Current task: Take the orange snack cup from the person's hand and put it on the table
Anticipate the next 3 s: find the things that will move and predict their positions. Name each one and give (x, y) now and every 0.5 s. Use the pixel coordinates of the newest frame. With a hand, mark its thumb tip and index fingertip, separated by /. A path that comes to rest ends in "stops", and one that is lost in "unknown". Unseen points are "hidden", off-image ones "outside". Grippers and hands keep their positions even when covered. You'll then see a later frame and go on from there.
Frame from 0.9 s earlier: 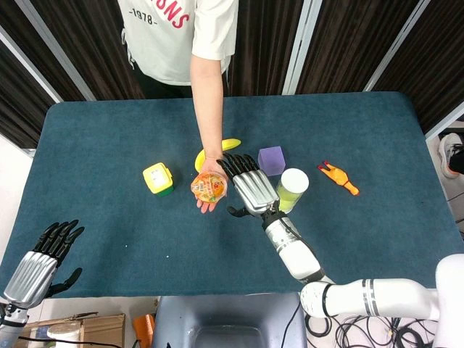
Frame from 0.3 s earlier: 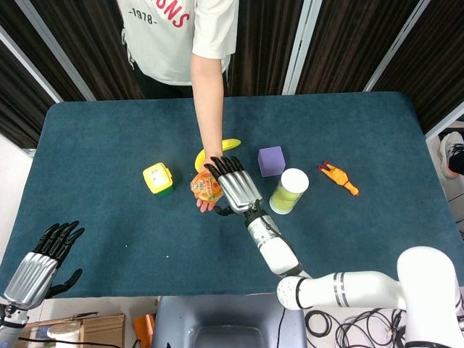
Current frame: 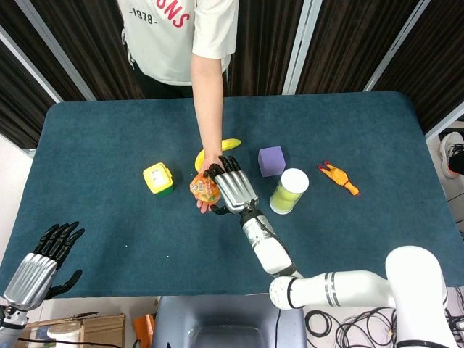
orange snack cup: (207, 188) (206, 194) (202, 189) (240, 194) (281, 218) (280, 238) (278, 230)
left robot hand: (80, 271)/(84, 230) (79, 270)/(82, 230) (78, 271)/(80, 231) (78, 272)/(80, 231) (80, 271)/(82, 231) (80, 273)/(83, 233) (72, 273)/(72, 232)
right robot hand: (212, 207)/(204, 174) (209, 211)/(204, 182) (204, 205)/(201, 178) (242, 213)/(239, 184) (283, 237)/(281, 212) (286, 252)/(279, 217) (318, 265)/(308, 220)

